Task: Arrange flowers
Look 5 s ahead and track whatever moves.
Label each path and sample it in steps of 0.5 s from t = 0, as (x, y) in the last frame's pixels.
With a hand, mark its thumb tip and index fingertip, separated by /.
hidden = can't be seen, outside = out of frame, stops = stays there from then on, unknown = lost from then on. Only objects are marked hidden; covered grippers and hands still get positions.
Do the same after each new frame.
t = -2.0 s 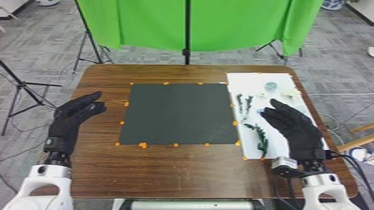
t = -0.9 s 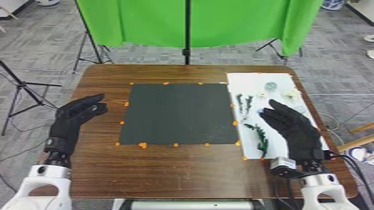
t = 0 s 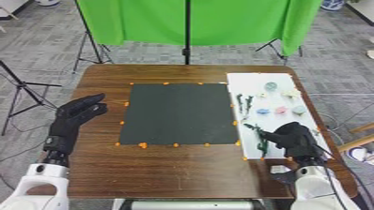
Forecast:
curved green leafy sprig: (258, 139) (258, 139) (258, 139) (257, 139) (256, 137) (243, 123) (183, 115) (146, 117) (144, 124) stops
left black robot hand: (107, 110)/(105, 94) (108, 112)/(105, 96) (108, 113)/(106, 97) (108, 113)/(106, 98) (102, 113)/(100, 97) (81, 112)/(79, 97) (81, 118)/(79, 104) (92, 114)/(89, 100) (99, 117)/(96, 103) (103, 117)/(100, 103) (103, 117)/(99, 103)
right black robot hand: (259, 133)/(276, 131) (258, 134)/(275, 128) (257, 136)/(273, 128) (252, 138)/(263, 130) (252, 135)/(259, 128) (238, 118)/(245, 111) (178, 109)/(183, 101) (143, 109)/(148, 101) (144, 121)/(148, 113) (144, 121)/(148, 112) (147, 119)/(151, 108)

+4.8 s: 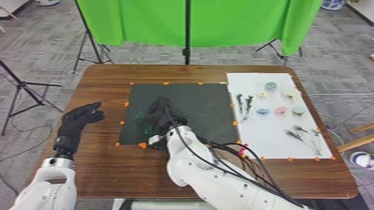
olive three-branched sprig: (304, 138) (304, 138) (304, 138) (304, 138) (304, 138) (304, 138) (306, 138) (285, 111) (219, 100) (175, 111) (170, 119)
left black robot hand: (104, 117)/(100, 103) (101, 117)/(97, 103) (97, 117)/(94, 102) (94, 117)/(91, 102) (91, 119)/(87, 104) (87, 121)/(84, 107) (87, 122)/(83, 108) (86, 124)/(83, 109) (88, 124)/(85, 109) (90, 123)/(87, 109) (91, 124)/(88, 109)
right black robot hand: (144, 121)/(149, 112) (151, 114)/(153, 103) (157, 107)/(158, 94) (164, 100)/(162, 85) (227, 112)/(234, 100) (291, 124)/(305, 115) (305, 135)/(314, 127) (279, 110)/(287, 105) (214, 98)/(221, 92) (172, 108)/(178, 101) (166, 116)/(173, 108)

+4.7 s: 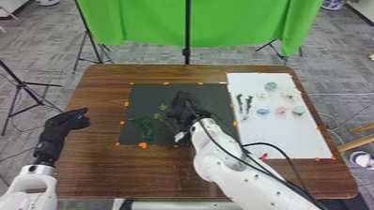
olive three-branched sprig: (171, 117) (170, 121) (170, 124) stops
dark green forked sprig: (244, 107) (244, 107) (244, 107) (244, 107) (244, 107) (244, 107) (244, 107) (242, 106) (239, 105) (228, 96) (209, 114)
right black robot hand: (167, 115)/(172, 108) (165, 117)/(173, 109) (164, 118)/(173, 110) (173, 115)/(184, 105) (224, 91)/(239, 81) (237, 92)/(253, 82) (233, 101)/(245, 92) (230, 103)/(240, 95) (230, 100)/(237, 94) (221, 90)/(227, 85) (202, 109)/(206, 102)

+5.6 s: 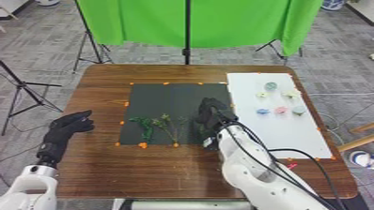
left black robot hand: (94, 127)/(92, 111) (94, 127)/(92, 111) (95, 127)/(93, 111) (95, 127)/(93, 111) (95, 127)/(93, 111) (95, 127)/(93, 110) (88, 125)/(85, 109) (76, 120)/(70, 105) (93, 114)/(85, 96) (96, 114)/(88, 96) (99, 114)/(92, 97)
right black robot hand: (195, 120)/(200, 113) (193, 122)/(199, 112) (204, 112)/(212, 102) (222, 95)/(233, 86) (261, 97)/(272, 88) (257, 110)/(264, 103) (243, 101)/(248, 94) (180, 73)/(182, 64) (124, 102)/(120, 90) (126, 109)/(122, 96) (127, 116)/(124, 102)

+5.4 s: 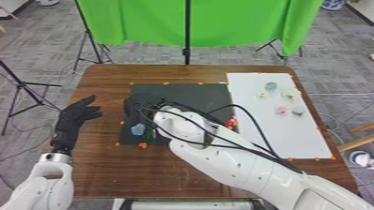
pink flower: (281, 110) (281, 110) (282, 112) (282, 112) hidden (243, 100) hidden hidden (236, 107) hidden (230, 101)
left black robot hand: (101, 114)/(95, 97) (92, 120)/(84, 103) (91, 122)/(83, 104) (92, 122)/(85, 104) (92, 123)/(85, 105) (93, 122)/(85, 104) (97, 120)/(90, 103) (96, 123)/(89, 105) (94, 125)/(88, 107) stops
right black robot hand: (128, 121)/(126, 106) (154, 66)/(158, 50) (275, 77)/(292, 67) (271, 110)/(282, 101) (269, 102)/(273, 96) (218, 57)/(222, 50) (153, 65)/(154, 55) (184, 85)/(188, 72) (216, 104)/(222, 90) (230, 110)/(236, 100) (226, 97)/(228, 90)

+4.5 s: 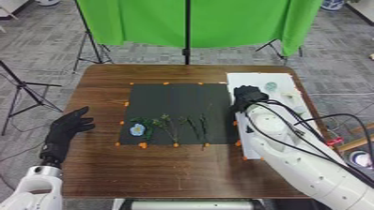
pink flower: hidden (230, 101) (198, 102) (166, 102) (141, 104) (142, 107) (143, 111) (147, 114) stops
left black robot hand: (95, 125)/(88, 108) (93, 125)/(87, 108) (96, 123)/(90, 105) (98, 120)/(92, 103) (101, 118)/(95, 100) (103, 117)/(97, 100) (104, 117)/(97, 99) (102, 118)/(96, 100) (100, 119)/(94, 101) (96, 123)/(90, 105) (93, 126)/(87, 108)
right black robot hand: (230, 110)/(236, 100) (226, 97)/(228, 90) (195, 99)/(195, 92) (165, 102)/(162, 93) (141, 106)/(136, 97) (142, 109)/(137, 100) (143, 112)/(137, 103) (144, 113)/(138, 100) (158, 108)/(155, 92) (233, 98)/(241, 86) (293, 90)/(309, 81)

